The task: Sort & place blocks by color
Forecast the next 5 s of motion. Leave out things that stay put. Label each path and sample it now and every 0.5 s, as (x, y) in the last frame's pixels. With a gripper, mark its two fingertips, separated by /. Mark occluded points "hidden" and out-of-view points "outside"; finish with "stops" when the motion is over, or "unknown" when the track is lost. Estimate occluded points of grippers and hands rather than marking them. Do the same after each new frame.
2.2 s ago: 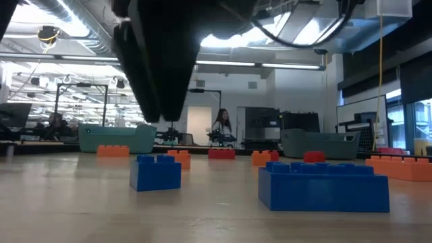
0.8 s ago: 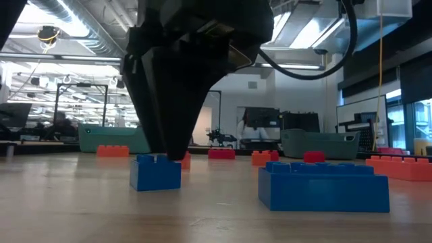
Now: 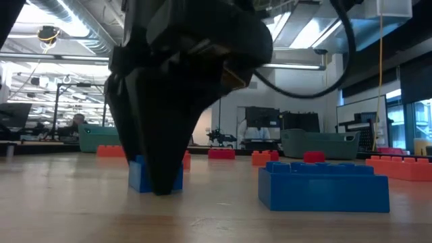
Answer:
small blue block: (156, 174) (157, 175) (161, 167) (172, 114) (175, 81) (164, 82) (145, 87) hidden hidden hidden hidden
robot's left gripper: (140, 181)/(158, 192) (146, 189)/(160, 198) (150, 174)/(160, 181) (159, 116)/(169, 119) (169, 85)/(177, 87) (160, 85)/(167, 87) (140, 90)/(147, 93) (141, 119)/(148, 120) (133, 143)/(141, 143) (132, 143)/(143, 143) (136, 114)/(148, 115)
robot's right gripper: outside/(346, 10) outside/(344, 9) outside/(342, 9) outside/(343, 4) outside outside outside outside outside outside outside

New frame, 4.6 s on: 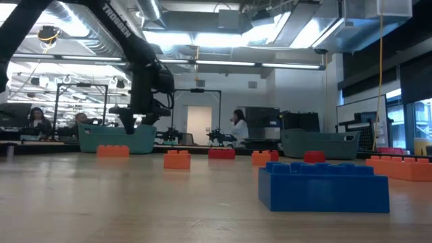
robot's left gripper: (133, 140)/(145, 141) (138, 105)/(149, 106) (156, 76)/(165, 73) (149, 48)/(157, 36) (113, 11)/outside (100, 28)/(100, 13) (100, 28)/(101, 13) (100, 28)/(101, 13) (107, 34)/(111, 20) (113, 38)/(118, 26) (113, 38)/(118, 26)
robot's right gripper: outside outside outside outside outside outside/(322, 13) (352, 39)/(364, 44) (384, 55)/(395, 58) (377, 99)/(393, 105) (365, 121)/(378, 125) (376, 121)/(378, 122)

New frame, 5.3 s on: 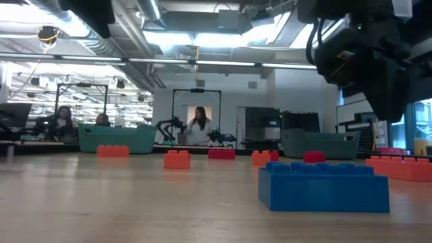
long orange block: (402, 168) (402, 168) (402, 168) (402, 168) (402, 168) (400, 168) (392, 157) (372, 129) (348, 105) (330, 98) (323, 100)
robot's left gripper: (109, 38)/(112, 25) (109, 37)/(112, 25) (110, 37)/(113, 25) (110, 37)/(113, 25) (110, 37)/(113, 25) (110, 37)/(113, 24) (110, 37)/(113, 24) (110, 37)/(113, 24) (119, 38)/(124, 26) (146, 41)/(154, 31) (149, 44)/(157, 33)
robot's right gripper: (385, 121)/(396, 123) (373, 121)/(396, 125) (385, 130)/(414, 132) (383, 152)/(412, 152) (389, 173)/(418, 171) (397, 189)/(419, 187) (388, 180)/(407, 179) (372, 138)/(389, 140) (340, 109)/(354, 113) (310, 85)/(321, 88) (315, 102)/(325, 103)

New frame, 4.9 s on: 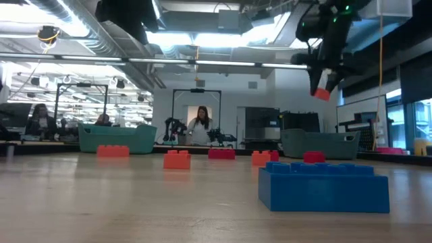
long orange block: (322, 95) (326, 122) (327, 136) (326, 139) (326, 138) hidden hidden hidden hidden hidden hidden
robot's left gripper: (149, 44)/(157, 33) (148, 44)/(157, 33) (149, 43)/(158, 33) (149, 43)/(158, 33) (149, 43)/(158, 32) (149, 43)/(158, 32) (149, 43)/(158, 33) (147, 52)/(158, 39) (191, 39)/(190, 13) (225, 16)/outside outside
robot's right gripper: (315, 96)/(325, 98) (320, 126)/(329, 126) (324, 142)/(334, 142) (321, 142)/(332, 142) (321, 142)/(331, 142) (318, 142)/(331, 142) (310, 116)/(323, 118) (303, 40)/(311, 50) outside outside outside

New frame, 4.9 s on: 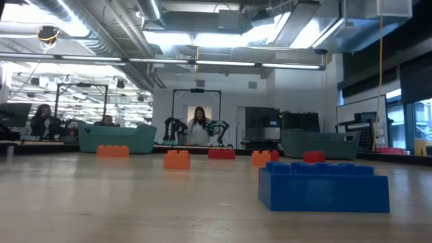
long blue block: (323, 188) (323, 188) (323, 188) (319, 182) (305, 165) (307, 171) (275, 117) (242, 62) (196, 33) (166, 55) (146, 76)
robot's left gripper: outside (314, 73)/(337, 51) (304, 127)/(326, 130) (304, 135)/(327, 133) (307, 192)/(334, 209) (307, 200)/(330, 217) (309, 196)/(322, 200) (268, 77)/(277, 74) (198, 46)/(204, 45) (167, 65)/(172, 66) (144, 79)/(148, 80)

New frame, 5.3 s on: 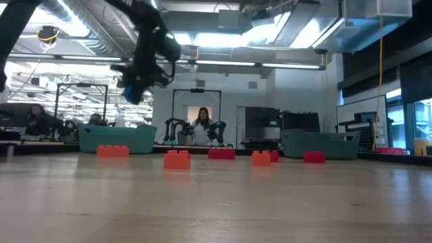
long blue block: (132, 94) (125, 121) hidden hidden hidden hidden hidden hidden hidden hidden hidden
robot's left gripper: (131, 102)/(135, 103) (125, 132)/(130, 133) (118, 144)/(123, 145) (117, 141)/(125, 143) (137, 98)/(145, 98) (160, 60)/(164, 53) (146, 26)/(147, 13) (133, 16)/(128, 1) (140, 57)/(133, 50) (137, 64)/(132, 55) (137, 64)/(133, 54)
robot's right gripper: outside outside outside outside outside outside outside (310, 18)/(314, 36) (296, 15)/(297, 33) (298, 63)/(309, 71) (301, 111)/(313, 112)

